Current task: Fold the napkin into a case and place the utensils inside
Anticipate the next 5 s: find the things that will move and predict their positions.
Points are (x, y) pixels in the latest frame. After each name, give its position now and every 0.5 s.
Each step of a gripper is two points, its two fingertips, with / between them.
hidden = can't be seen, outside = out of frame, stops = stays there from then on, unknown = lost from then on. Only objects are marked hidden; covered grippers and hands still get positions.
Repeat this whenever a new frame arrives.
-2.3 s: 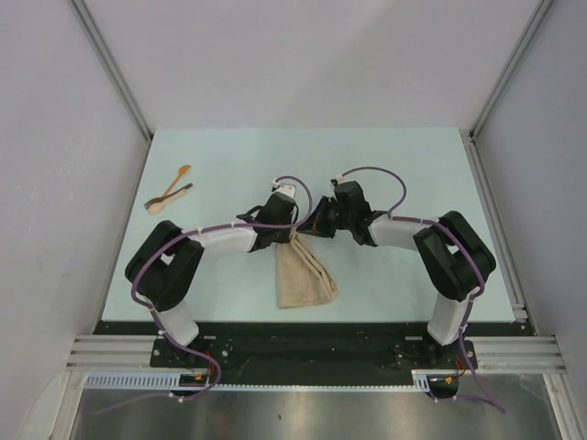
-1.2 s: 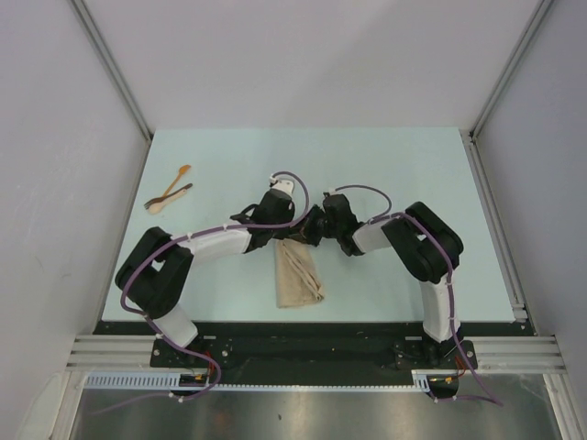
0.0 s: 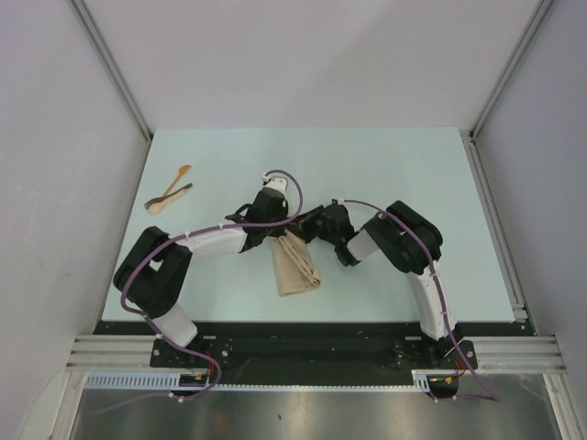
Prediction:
beige cloth napkin: (293, 262) (290, 258) (289, 258) (288, 255) (287, 252) (287, 252) (287, 252) (286, 251) (285, 251) (280, 249) (278, 248)
robot's left gripper: (281, 225)/(281, 225) (273, 223)/(278, 224) (263, 222)/(279, 223) (265, 224)/(273, 224) (269, 224)/(270, 224) (268, 224)/(269, 224) (263, 225)/(269, 224) (261, 217)/(264, 217) (265, 218)/(265, 218) (263, 218)/(263, 218) (259, 217)/(260, 217)
robot's right gripper: (283, 220)/(283, 220) (277, 217)/(277, 217) (276, 216)/(276, 216) (275, 217)/(275, 218) (283, 211)/(288, 217) (283, 221)/(283, 221) (273, 220)/(273, 220) (272, 221)/(272, 221) (267, 223)/(267, 223) (257, 221)/(257, 221) (256, 220)/(256, 220)

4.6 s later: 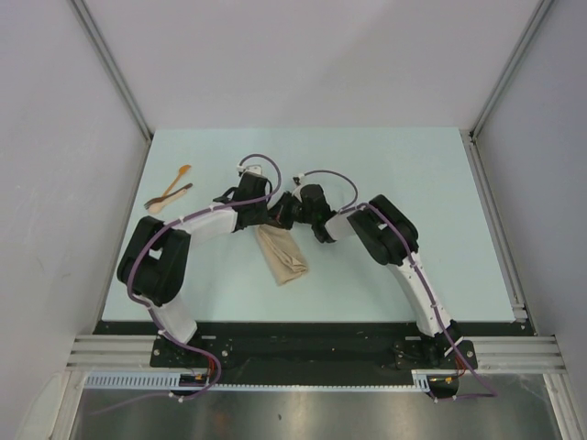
robot's left gripper: (263, 218)/(263, 218) (256, 217)/(261, 216) (254, 214)/(256, 213) (255, 214)/(255, 214) (254, 213)/(254, 213) (253, 215)/(253, 215) (249, 215)/(252, 215) (240, 221)/(244, 219) (247, 229)/(249, 228) (268, 253)/(268, 253) (274, 259)/(274, 259)
robot's right gripper: (257, 220)/(257, 220) (256, 220)/(256, 220) (255, 220)/(255, 220) (251, 217)/(251, 217) (250, 217)/(250, 217) (249, 218)/(249, 218) (245, 219)/(245, 219) (252, 222)/(252, 222) (268, 217)/(268, 217) (292, 237)/(292, 237) (291, 246)/(291, 246)

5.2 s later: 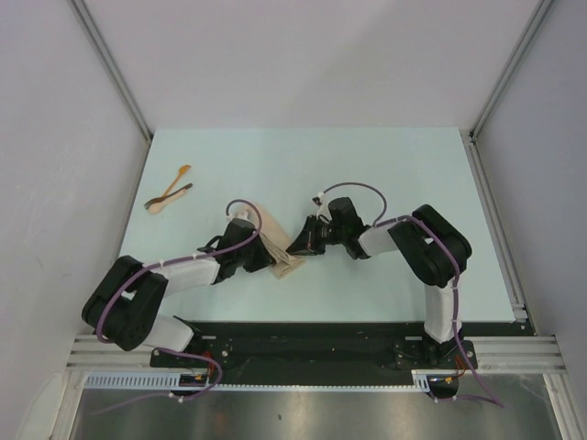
robot's left gripper: (275, 261)/(275, 261) (281, 263)/(281, 263) (277, 266)/(278, 265) (268, 264)/(269, 263) (269, 269)/(269, 269) (266, 266)/(267, 265) (268, 264)/(268, 264) (270, 264)/(270, 264) (273, 263)/(273, 263) (273, 264)/(273, 264) (252, 248)/(254, 246)
robot's right gripper: (287, 252)/(287, 252) (279, 259)/(279, 259) (283, 237)/(290, 237) (291, 263)/(301, 252) (289, 268)/(299, 251) (290, 261)/(297, 251) (290, 261)/(296, 251) (291, 257)/(291, 257) (282, 261)/(282, 261) (275, 269)/(275, 269) (275, 272)/(275, 272)

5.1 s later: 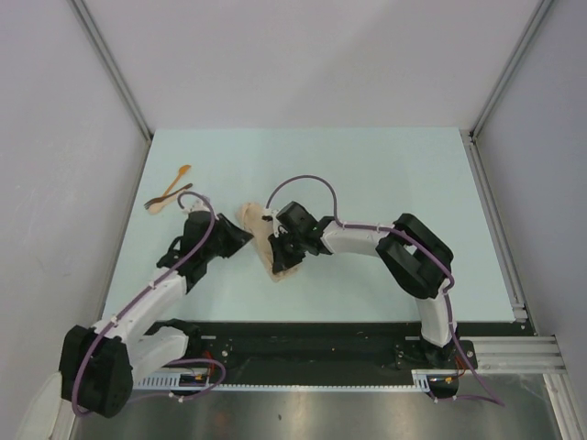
robot's left gripper: (249, 238)/(251, 236) (262, 232)/(263, 231) (255, 240)/(255, 240) (254, 239)/(254, 239) (255, 213)/(255, 213) (250, 229)/(250, 229) (244, 228)/(244, 228) (246, 219)/(246, 219) (234, 207)/(234, 207) (236, 214)/(236, 214) (245, 215)/(245, 215)
robot's right gripper: (275, 272)/(275, 272) (275, 272)/(275, 272) (271, 266)/(278, 265) (256, 245)/(257, 245) (261, 258)/(262, 259) (266, 256)/(266, 257) stops

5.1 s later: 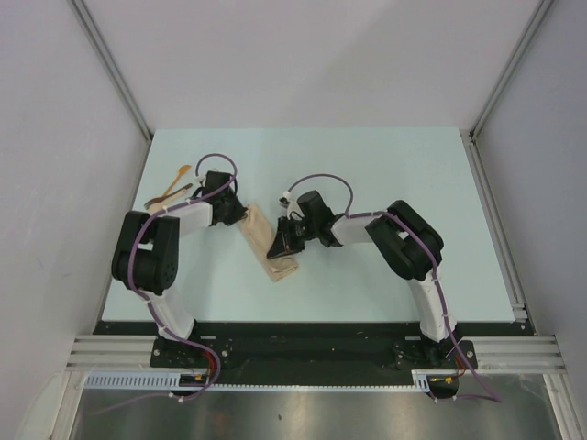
beige cloth napkin: (267, 242) (267, 242) (267, 242) (267, 242) (267, 242) (267, 242) (280, 234) (301, 210) (327, 200) (336, 204) (337, 205)
robot's left gripper: (245, 215)/(245, 215) (225, 194)/(227, 193) (207, 200)/(210, 198) (212, 217)/(214, 215) (209, 219)/(211, 218) (191, 223)/(197, 218) (187, 220)/(192, 215) (221, 214)/(225, 211) (266, 217)/(272, 215) (325, 211)/(329, 210) (340, 228)/(343, 227)
robot's right gripper: (268, 257)/(270, 257) (264, 246)/(274, 243) (250, 244)/(264, 236) (246, 240)/(261, 229) (252, 239)/(261, 232) (256, 235)/(256, 235) (265, 213)/(265, 213) (292, 179)/(292, 179) (337, 188)/(338, 189) (363, 181)/(369, 187) (348, 182)/(350, 184)

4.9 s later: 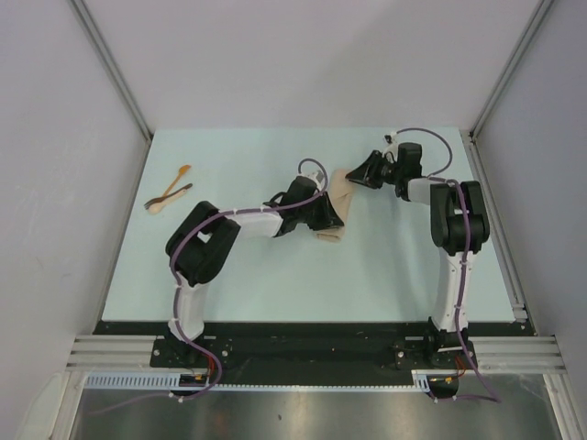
beige cloth napkin: (337, 204) (336, 206) (334, 205) (326, 199) (318, 192) (313, 188) stops
robot's left gripper: (340, 225)/(343, 225) (337, 233)/(340, 232) (318, 222)/(326, 222) (281, 249)/(290, 248) (251, 242)/(261, 240) (290, 215)/(292, 214) (299, 198)/(299, 198) (294, 200)/(294, 200) (288, 185)/(288, 185) (275, 190)/(281, 186) (171, 171)/(185, 162)
robot's right gripper: (348, 176)/(350, 178) (354, 182)/(357, 185) (351, 217)/(358, 220) (326, 233)/(331, 233) (282, 202)/(289, 201) (315, 190)/(318, 191) (331, 189)/(332, 189) (337, 194)/(337, 195) (337, 190)/(337, 190) (332, 182)/(339, 186) (313, 215)/(337, 215)

